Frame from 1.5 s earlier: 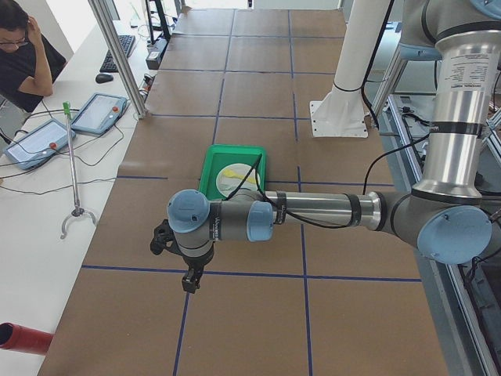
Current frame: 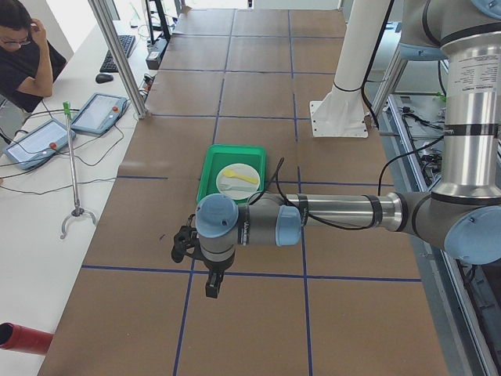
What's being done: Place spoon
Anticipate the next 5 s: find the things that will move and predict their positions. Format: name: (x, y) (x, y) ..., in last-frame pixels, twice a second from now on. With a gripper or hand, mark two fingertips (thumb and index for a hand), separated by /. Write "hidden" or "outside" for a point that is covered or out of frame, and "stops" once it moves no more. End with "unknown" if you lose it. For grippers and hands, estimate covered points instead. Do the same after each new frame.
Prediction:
robot gripper: (208, 296)/(215, 298) (206, 231)/(213, 232) (213, 200)/(219, 202) (220, 178)/(226, 180) (224, 178)/(230, 181) (226, 178)/(233, 180) (228, 177)/(235, 179) (229, 176)/(237, 178) (230, 175)/(238, 177) (231, 173)/(238, 175) (232, 170)/(239, 171)
human hand: (31, 27)/(31, 20) (32, 27)/(31, 20) (32, 27)/(32, 20) (33, 27)/(32, 20) (33, 27)/(32, 20) (34, 28)/(32, 21) (35, 29)/(33, 22) (36, 30)/(33, 22) (37, 27)/(38, 24) (43, 50)/(47, 52) (52, 93)/(58, 100)

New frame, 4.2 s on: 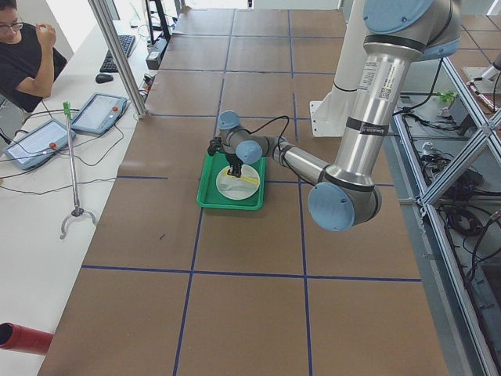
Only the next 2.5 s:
robot gripper: (230, 175)/(238, 177) (231, 172)/(239, 173) (232, 169)/(240, 171) (232, 169)/(240, 170) (216, 192)/(224, 194) (196, 222)/(204, 225)
human hand: (38, 26)/(41, 24) (47, 69)/(51, 73) (55, 101)/(60, 110) (59, 105)/(64, 114) stops

